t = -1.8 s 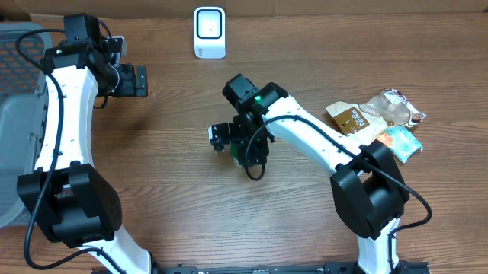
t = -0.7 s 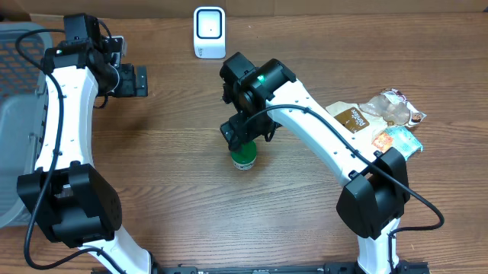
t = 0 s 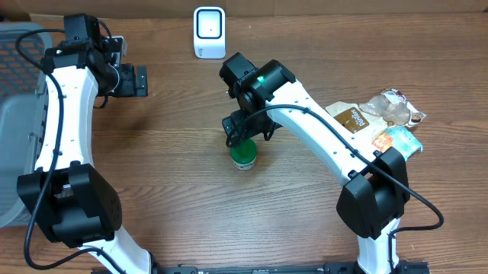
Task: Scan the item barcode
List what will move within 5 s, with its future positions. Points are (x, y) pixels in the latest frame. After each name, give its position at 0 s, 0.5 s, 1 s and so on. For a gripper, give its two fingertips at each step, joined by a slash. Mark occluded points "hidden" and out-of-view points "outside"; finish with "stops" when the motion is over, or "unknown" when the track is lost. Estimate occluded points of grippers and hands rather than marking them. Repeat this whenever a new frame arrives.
green-lidded jar: (243, 153) (243, 153) (243, 153) (243, 153) (243, 153) (243, 153) (243, 153) (243, 153) (244, 153) (248, 148) (255, 134)
robot's right gripper: (238, 140)/(272, 125) (238, 141)/(272, 125) (242, 140)/(277, 125) (237, 136)/(271, 122) (222, 158)/(253, 137) (233, 157)/(263, 137) (234, 155)/(259, 139) (234, 156)/(259, 139) (235, 156)/(258, 141) (237, 154)/(255, 143) (250, 127)/(268, 118)

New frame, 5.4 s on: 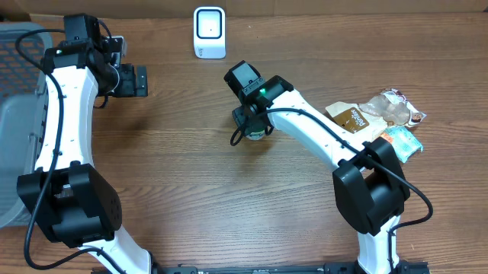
green-lidded jar: (255, 126) (256, 125) (257, 125) (257, 124) (254, 115) (243, 93) (241, 71) (240, 41) hidden (222, 3) (218, 6)
robot's right gripper: (248, 124)/(269, 113) (245, 125)/(268, 114) (247, 121)/(268, 112) (248, 123)/(269, 114) (250, 122)/(268, 114) (233, 109)/(252, 103) (250, 63)/(260, 61) (247, 47)/(265, 42) (223, 5)/outside (219, 4)/outside (215, 20)/(222, 2)

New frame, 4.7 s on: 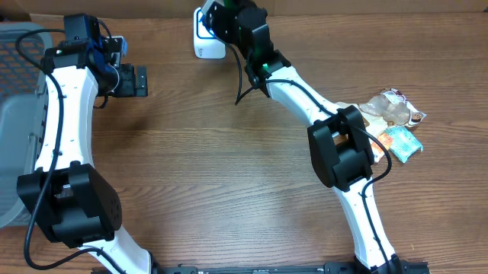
green-lidded jar: (222, 3) (215, 8) (213, 8) (229, 20) (255, 61) (294, 113) (317, 103) (321, 93) (331, 103) (337, 107) (338, 107)
brown and cream snack pouch: (374, 117) (374, 117) (374, 117) (374, 117) (374, 117) (375, 117) (376, 116) (377, 115) (382, 114) stops
robot's right gripper: (218, 11)/outside (216, 24)/(222, 6) (211, 24)/(217, 6) (207, 27)/(221, 10) (261, 85)/(282, 71) (288, 112)/(307, 105) (313, 101)/(333, 98) (316, 84)/(335, 80) (330, 104)/(350, 102) (324, 106)/(358, 105) (335, 83)/(375, 83)

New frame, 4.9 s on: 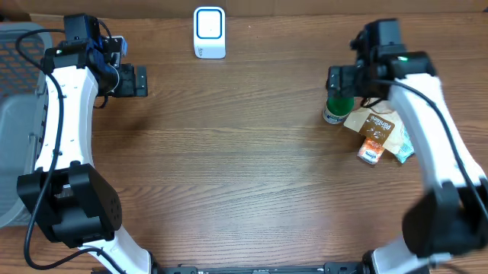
robot's left gripper: (109, 89)/(146, 87) (109, 89)/(146, 87) (109, 89)/(146, 87) (109, 89)/(146, 87) (109, 89)/(146, 87) (109, 89)/(146, 87) (109, 89)/(146, 87) (109, 89)/(146, 87) (108, 88)/(146, 85) (86, 79)/(136, 81) (103, 105)/(154, 110)
robot's right gripper: (331, 86)/(369, 86) (341, 110)/(385, 104) (342, 133)/(386, 124) (346, 113)/(392, 100) (333, 147)/(375, 132) (326, 163)/(363, 149) stops

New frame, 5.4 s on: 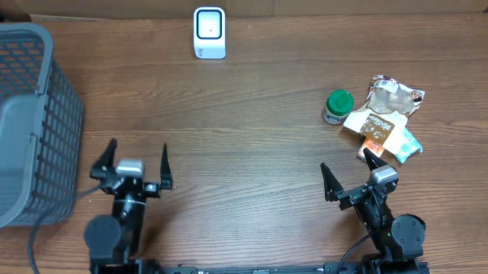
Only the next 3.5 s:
robot's left gripper: (117, 141)/(164, 145) (130, 158)/(172, 162) stops

